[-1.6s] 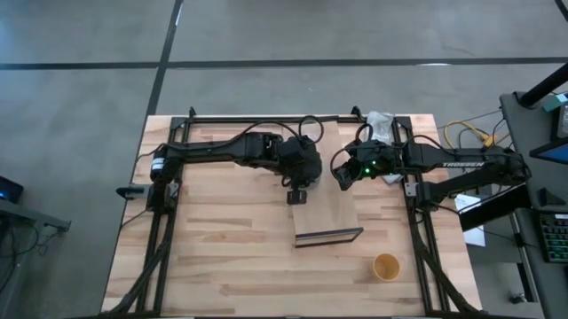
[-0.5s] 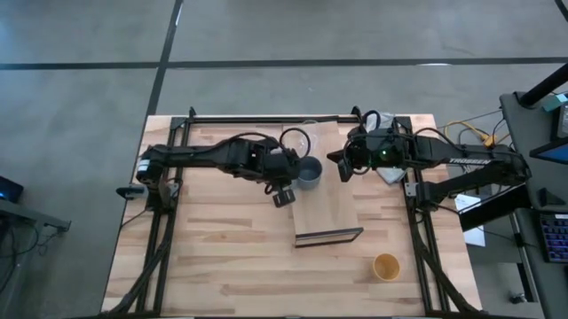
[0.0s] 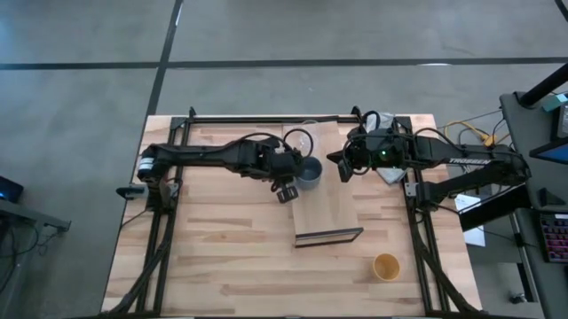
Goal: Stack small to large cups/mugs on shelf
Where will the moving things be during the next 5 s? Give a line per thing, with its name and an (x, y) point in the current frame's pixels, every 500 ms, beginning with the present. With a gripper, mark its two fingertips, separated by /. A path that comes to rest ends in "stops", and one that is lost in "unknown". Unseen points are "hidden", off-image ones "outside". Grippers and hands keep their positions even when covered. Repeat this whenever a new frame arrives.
robot's left gripper: (290, 169)/(291, 173) (302, 169)/(304, 172) (300, 165)/(301, 169) (286, 155)/(288, 159) (282, 149)/(283, 153) (281, 149)/(283, 153) (274, 153)/(275, 157) stops
robot's right gripper: (327, 157)/(327, 157) (327, 157)/(327, 157) (330, 162)/(330, 162) (367, 220)/(367, 220) (370, 244)/(370, 244) (393, 267)/(393, 267) (393, 267)/(393, 267) (392, 269)/(392, 269) (391, 272)/(391, 268) (391, 274)/(390, 267) (374, 262)/(375, 255)

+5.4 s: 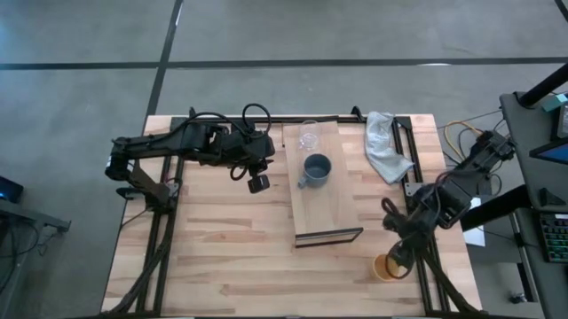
yellow cup: (384, 268) (384, 268) (384, 268) (384, 268) (384, 268) (383, 268) (382, 266) (377, 256) (367, 237) (345, 212) (329, 204)
robot's left gripper: (272, 155)/(273, 159) (272, 155)/(273, 159) (272, 155)/(273, 159) (272, 155)/(273, 159) (272, 155)/(273, 159) (273, 155)/(274, 159) (273, 155)/(274, 159) (273, 155)/(274, 159) (273, 155)/(274, 159) (282, 153)/(284, 157) (291, 169)/(292, 174)
robot's right gripper: (398, 265)/(403, 259) (395, 259)/(401, 255) (392, 257)/(399, 253) (391, 259)/(398, 254) (388, 262)/(394, 257) (387, 259)/(393, 255) (389, 258)/(391, 256) (389, 259)/(389, 259) (382, 231)/(382, 231) (359, 198)/(359, 198) (349, 197)/(349, 197)

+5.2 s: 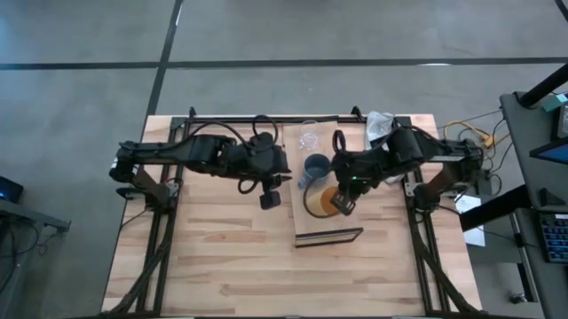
robot's left gripper: (291, 172)/(292, 176) (292, 179)/(292, 183) (296, 187)/(297, 191) (305, 206)/(306, 210) (308, 208)/(308, 212) (310, 206)/(310, 210) (313, 208)/(313, 212) (313, 208)/(313, 212) (313, 206)/(314, 210) stops
robot's right gripper: (339, 193)/(339, 193) (334, 199)/(334, 199) (336, 201)/(336, 201) (336, 201)/(336, 201) (337, 203)/(337, 203) (337, 204)/(337, 204) (334, 205)/(334, 205) (332, 205)/(332, 205) (331, 205)/(332, 204) (331, 199)/(331, 199) (330, 199)/(330, 199)

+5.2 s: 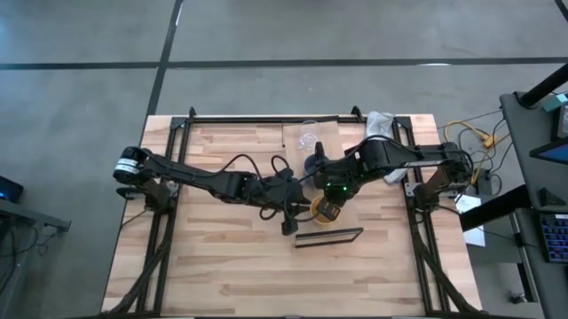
robot's left gripper: (313, 203)/(313, 207) (313, 204)/(313, 208) (313, 203)/(314, 207) (306, 201)/(307, 205) (306, 201)/(307, 205) (306, 201)/(307, 205) (306, 201)/(307, 205) (306, 200)/(307, 204) (301, 190)/(302, 194) (287, 176)/(288, 180) (247, 153)/(247, 158)
robot's right gripper: (330, 199)/(330, 199) (327, 199)/(328, 199) (327, 198)/(327, 198) (327, 198)/(327, 197) (326, 197)/(327, 196) (326, 197)/(327, 196) (325, 200)/(328, 194) (324, 200)/(327, 194) (328, 200)/(330, 193) (333, 192)/(335, 185) (361, 157)/(363, 150)

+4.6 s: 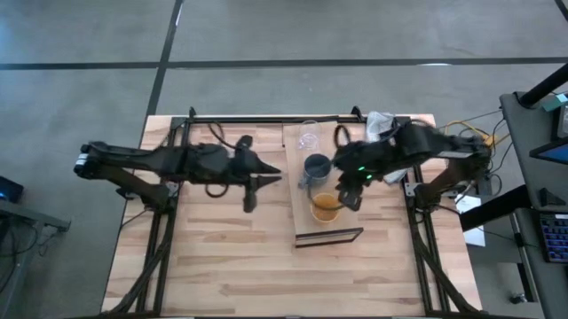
robot's left gripper: (282, 172)/(283, 176) (237, 152)/(237, 156) (223, 160)/(223, 164) (226, 169)/(225, 173) (224, 174)/(223, 177) (221, 177)/(220, 180) (220, 179)/(220, 182) (223, 177)/(223, 180) stops
robot's right gripper: (336, 188)/(338, 182) (367, 154)/(369, 147) (373, 161)/(375, 155) (369, 171)/(369, 165) (368, 177)/(367, 172) (368, 178)/(367, 173) (363, 181)/(363, 176) stops

